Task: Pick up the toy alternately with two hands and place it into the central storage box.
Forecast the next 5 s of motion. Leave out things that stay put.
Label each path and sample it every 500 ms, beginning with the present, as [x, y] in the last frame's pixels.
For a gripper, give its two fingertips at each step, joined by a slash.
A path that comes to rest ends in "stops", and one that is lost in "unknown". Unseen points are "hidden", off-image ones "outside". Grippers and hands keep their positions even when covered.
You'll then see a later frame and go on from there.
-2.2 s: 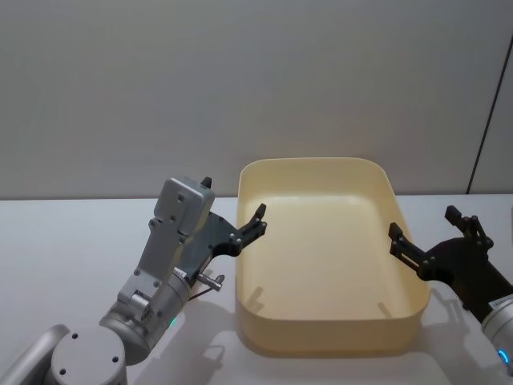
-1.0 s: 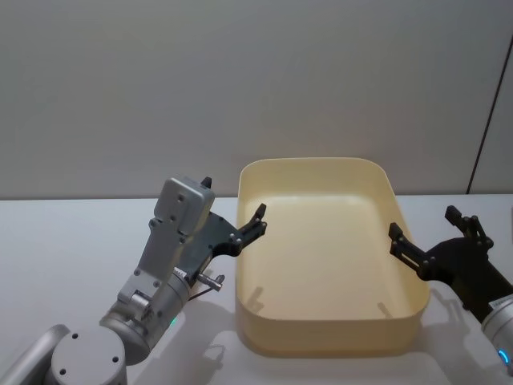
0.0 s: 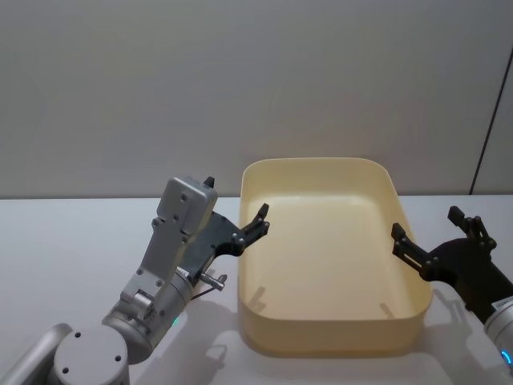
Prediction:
black toy panther: [467, 278] [467, 278] [467, 278] [467, 278] [467, 278] [465, 277] [467, 272] [472, 263] [477, 223] [423, 208] [386, 229]
right gripper: [395, 225]/[453, 208] [402, 226]/[459, 209] [438, 237]/[497, 225] [464, 261]/[511, 249] [448, 264]/[500, 254] [436, 272]/[481, 263] [443, 273]/[476, 264] [460, 269]/[482, 258] [466, 230]/[488, 219] [412, 216]/[434, 204] [368, 207]/[400, 193]

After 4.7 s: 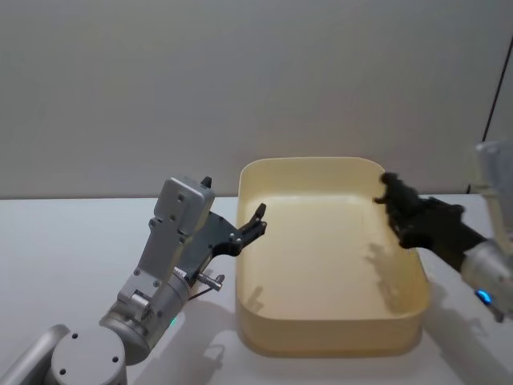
black toy panther: [402, 201] [376, 248] [367, 271] stops
yellow toy lioness: hidden hidden hidden hidden hidden hidden hidden hidden [511, 244] [503, 221] [456, 185]
right gripper: [390, 211]/[413, 198] [353, 204]/[392, 189] [390, 199]/[440, 184] [461, 206]/[501, 193] outside outside outside outside outside [497, 242]/[508, 235] [443, 202]/[475, 198]

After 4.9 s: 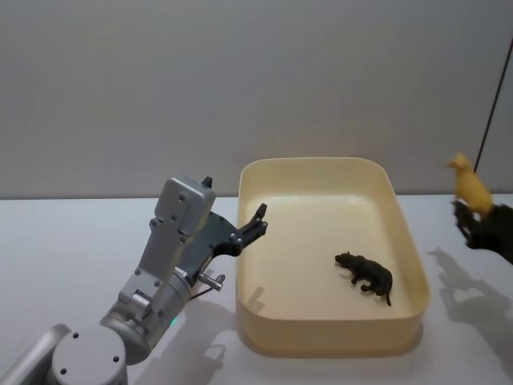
yellow toy lioness: [471, 187] [396, 179] [354, 246] stops
orange toy tiger: hidden hidden hidden hidden [193, 261] [193, 261] [193, 261] [194, 260] [198, 257] [198, 238] [204, 214]
left gripper: [209, 179]/[265, 205] [211, 178]/[266, 205] [211, 178]/[266, 205] [197, 194]/[252, 217] [186, 210]/[239, 231] [179, 231]/[230, 248] [174, 244]/[223, 257] [175, 250]/[216, 260] [186, 254]/[208, 260] [188, 237]/[206, 243] [193, 212]/[212, 222]
right gripper: [457, 204]/[490, 201] [389, 194]/[418, 189] [350, 196]/[393, 184] [342, 197]/[387, 184] [335, 197]/[382, 183] stops

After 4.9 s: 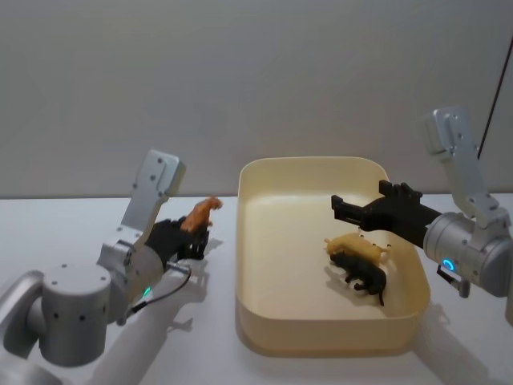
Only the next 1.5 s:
orange toy tiger: [197, 220] [230, 191] [256, 171] [279, 206]
left gripper: [187, 218]/[206, 227] [217, 188]/[236, 201] [243, 167]/[260, 181] [254, 154]/[279, 177]

